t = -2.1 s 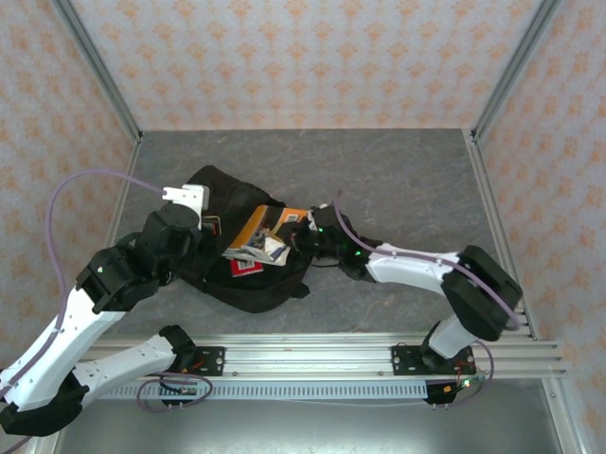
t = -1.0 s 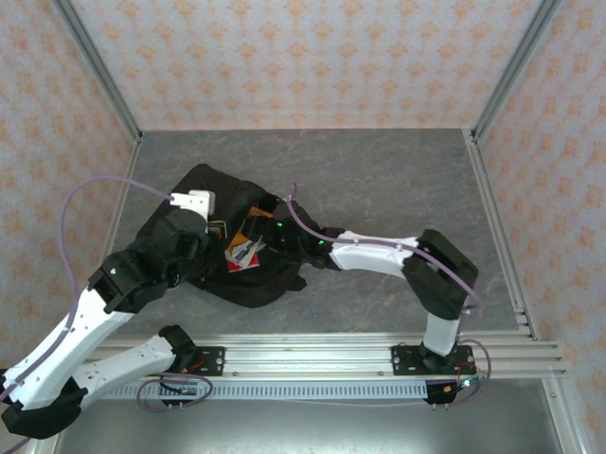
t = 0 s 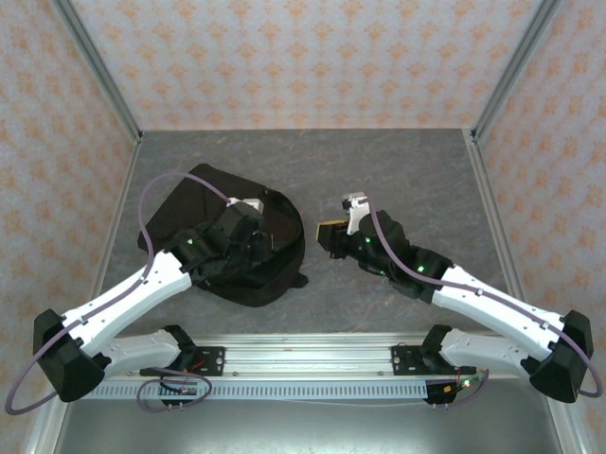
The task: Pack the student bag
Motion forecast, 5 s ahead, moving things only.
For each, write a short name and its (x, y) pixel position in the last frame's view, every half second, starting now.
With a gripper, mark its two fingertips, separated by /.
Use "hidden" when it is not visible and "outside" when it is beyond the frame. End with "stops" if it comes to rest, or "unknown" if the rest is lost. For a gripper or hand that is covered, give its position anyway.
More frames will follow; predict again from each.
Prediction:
black backpack: (225, 236) (225, 236) (228, 233) (231, 230) stops
left gripper: (273, 248)/(260, 263) (237, 232)/(217, 259) (230, 242)/(216, 262) (223, 252)/(215, 264) (218, 260)/(215, 266) (224, 262)/(221, 269) (228, 265)/(224, 271) (224, 262)/(220, 269) (221, 256)/(217, 263) stops
right gripper: (316, 238)/(331, 255) (287, 267)/(301, 277) (278, 267)/(291, 276) (269, 268)/(280, 275) (262, 269)/(272, 274) (263, 271)/(273, 275) (264, 273)/(274, 275) (266, 276)/(276, 278) (266, 280)/(275, 281) (256, 279)/(264, 281) (241, 271)/(251, 271)

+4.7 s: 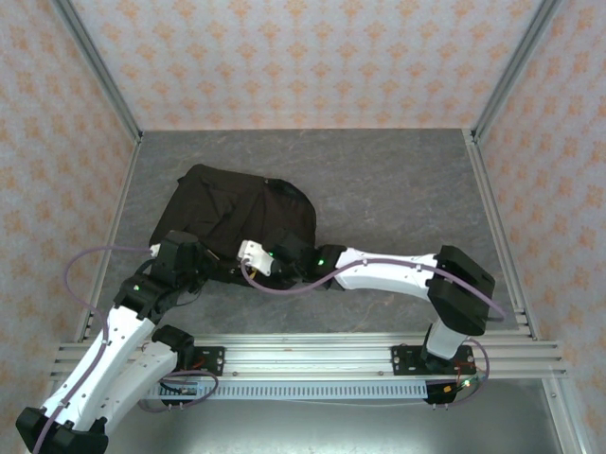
right gripper: (251, 279)/(259, 281) (234, 266)/(246, 264) (237, 273)/(248, 270) (239, 278)/(249, 273) (240, 279)/(248, 274) (245, 280)/(253, 277) (258, 282)/(266, 278) (287, 273)/(294, 271) (273, 271)/(284, 268) (268, 279)/(277, 275) (273, 282)/(280, 278)

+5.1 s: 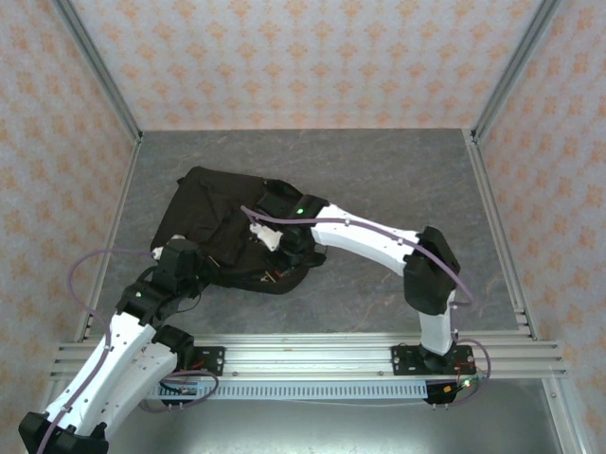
black backpack: (233, 230) (233, 230) (233, 230) (233, 230) (233, 230) (233, 230) (234, 229) (239, 225) (273, 223) (309, 225) (314, 225)
left gripper: (219, 266)/(215, 270) (219, 266)/(215, 271) (220, 267)/(216, 271) (220, 267)/(216, 272) (221, 268)/(217, 272) (220, 267)/(216, 272) (222, 265)/(218, 270) (231, 254)/(227, 261) (253, 237)/(247, 246) (257, 232)/(249, 243) (267, 239)/(259, 250)
right gripper: (275, 283)/(281, 278) (284, 276)/(292, 272) (289, 271)/(299, 267) (278, 272)/(288, 269) (278, 283)/(288, 279) (284, 278)/(291, 274) (287, 275)/(294, 272) (282, 279)/(290, 277) (276, 286)/(285, 286) (285, 279)/(295, 283) (286, 275)/(297, 281)

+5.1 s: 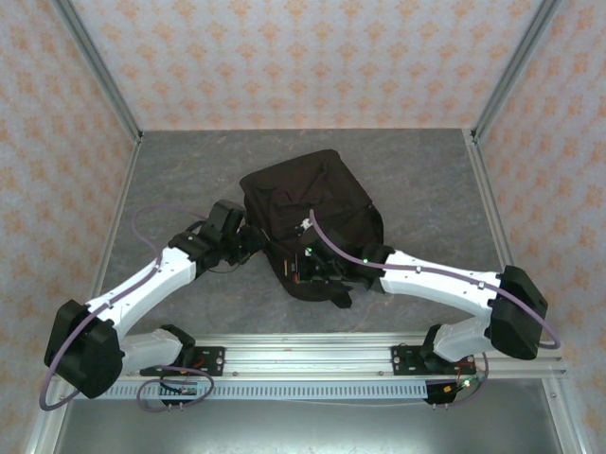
left gripper: (270, 240)/(262, 252) (277, 245)/(271, 253) (270, 238)/(265, 244) (261, 230)/(257, 237) (277, 240)/(262, 256) (291, 247)/(278, 261) (294, 253)/(288, 260) (279, 244)/(275, 251) (269, 239)/(264, 246) (278, 257)/(262, 272) (284, 260)/(276, 270)
right gripper: (286, 275)/(296, 281) (285, 276)/(294, 282) (293, 278)/(298, 281) (309, 280)/(314, 284) (312, 280)/(316, 284) (310, 279)/(315, 283) (312, 279)/(317, 283) (315, 275)/(320, 280) (304, 271)/(312, 274) (291, 275)/(300, 280) (292, 278)/(301, 281)

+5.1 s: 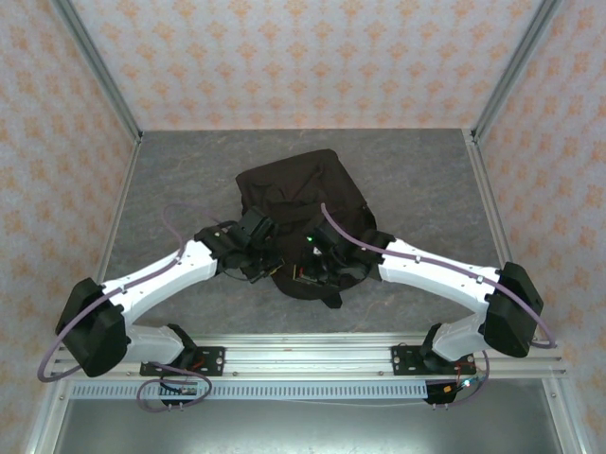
black backpack: (307, 224) (303, 230) (298, 232) (287, 237) (285, 238) (283, 240) (282, 242) (278, 243) (275, 245) stops
left gripper: (285, 260)/(280, 268) (276, 267)/(271, 271) (261, 266)/(257, 271) (246, 263)/(242, 270) (242, 265)/(238, 272) (238, 273)/(233, 280) (235, 274)/(230, 280) (230, 275)/(225, 282) (227, 279)/(223, 286) (235, 267)/(223, 281) (244, 270)/(226, 289)
right gripper: (294, 278)/(301, 281) (304, 283)/(310, 285) (310, 279)/(315, 281) (324, 283)/(330, 285) (315, 284)/(326, 285) (287, 289)/(302, 290) (277, 297)/(285, 297) (277, 285)/(288, 286) (259, 298)/(269, 301) (275, 278)/(287, 281) (282, 280)/(292, 283)

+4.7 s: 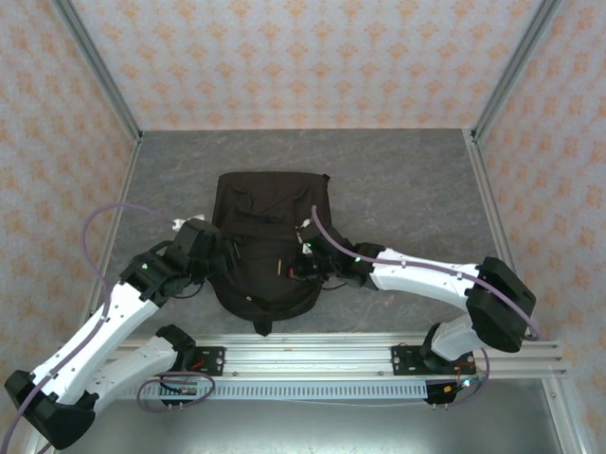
left gripper: (240, 258)/(223, 278) (247, 277)/(227, 296) (248, 288)/(230, 309) (248, 295)/(233, 316) (243, 286)/(232, 300) (241, 282)/(234, 290) (241, 278)/(236, 287) (241, 278)/(235, 286) (241, 276)/(235, 285) (249, 272)/(243, 282) (258, 275)/(250, 286)
right gripper: (278, 274)/(291, 277) (284, 284)/(293, 288) (289, 282)/(296, 286) (294, 279)/(301, 285) (292, 280)/(301, 285) (270, 298)/(282, 299) (256, 284)/(269, 287) (251, 272)/(262, 275) (254, 277)/(261, 280) (266, 285)/(278, 287) (287, 292)/(294, 294)

